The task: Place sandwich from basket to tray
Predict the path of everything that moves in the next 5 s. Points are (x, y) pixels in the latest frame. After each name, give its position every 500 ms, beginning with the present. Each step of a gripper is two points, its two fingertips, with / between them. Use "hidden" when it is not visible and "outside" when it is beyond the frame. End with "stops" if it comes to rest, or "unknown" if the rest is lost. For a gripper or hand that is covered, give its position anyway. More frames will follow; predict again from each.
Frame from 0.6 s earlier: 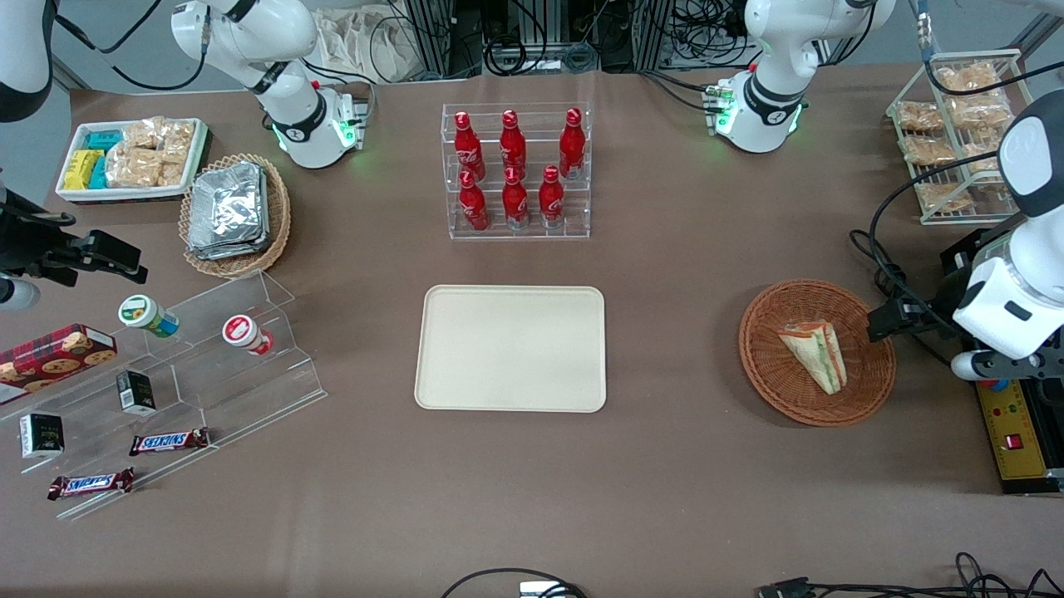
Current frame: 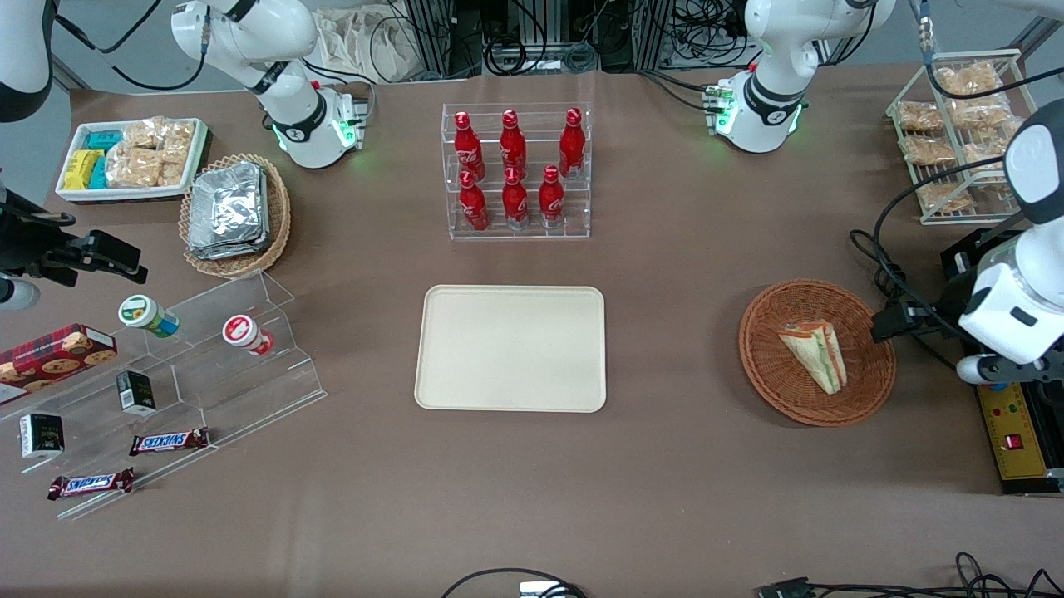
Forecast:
wrapped triangular sandwich: (815, 354) (815, 354) (815, 354) (815, 354) (815, 354) (815, 354) (815, 354) (818, 351) (826, 344) (750, 338) (627, 351)
gripper: (878, 337)/(940, 332) (888, 359)/(939, 336) (862, 367)/(903, 339) (838, 363)/(875, 338) (825, 360)/(859, 334) (813, 352)/(846, 327) (806, 348)/(839, 323) (805, 342)/(825, 328) (825, 331)/(840, 322) (748, 317)/(759, 313) (617, 326)/(627, 324)

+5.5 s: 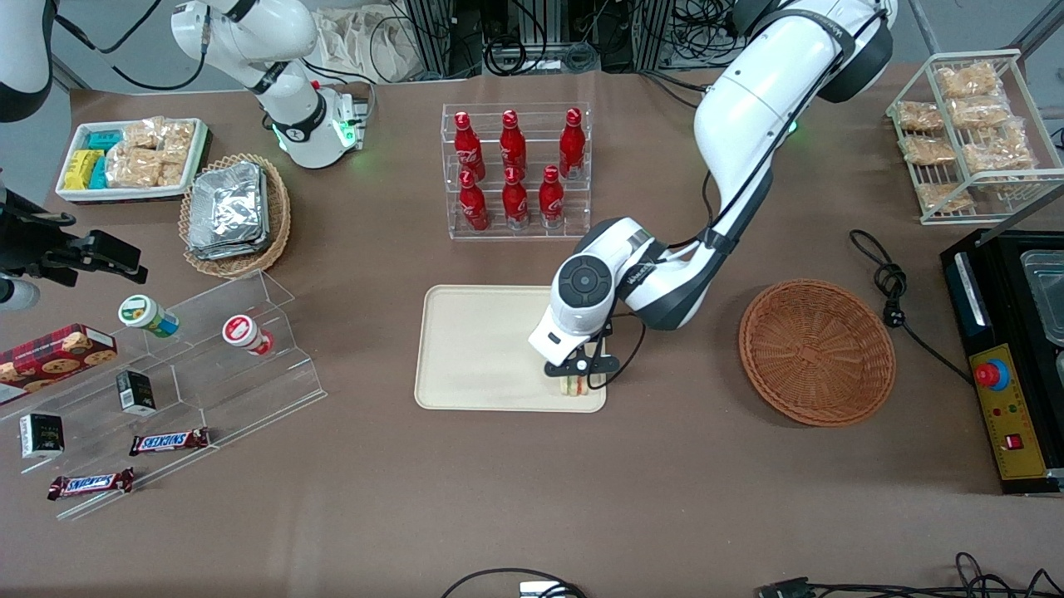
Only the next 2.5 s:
gripper: (568, 341)/(577, 340) (559, 337)/(593, 334) (578, 309)/(629, 302) (634, 287)/(689, 279) (777, 269)/(842, 269) (853, 283)/(921, 284)

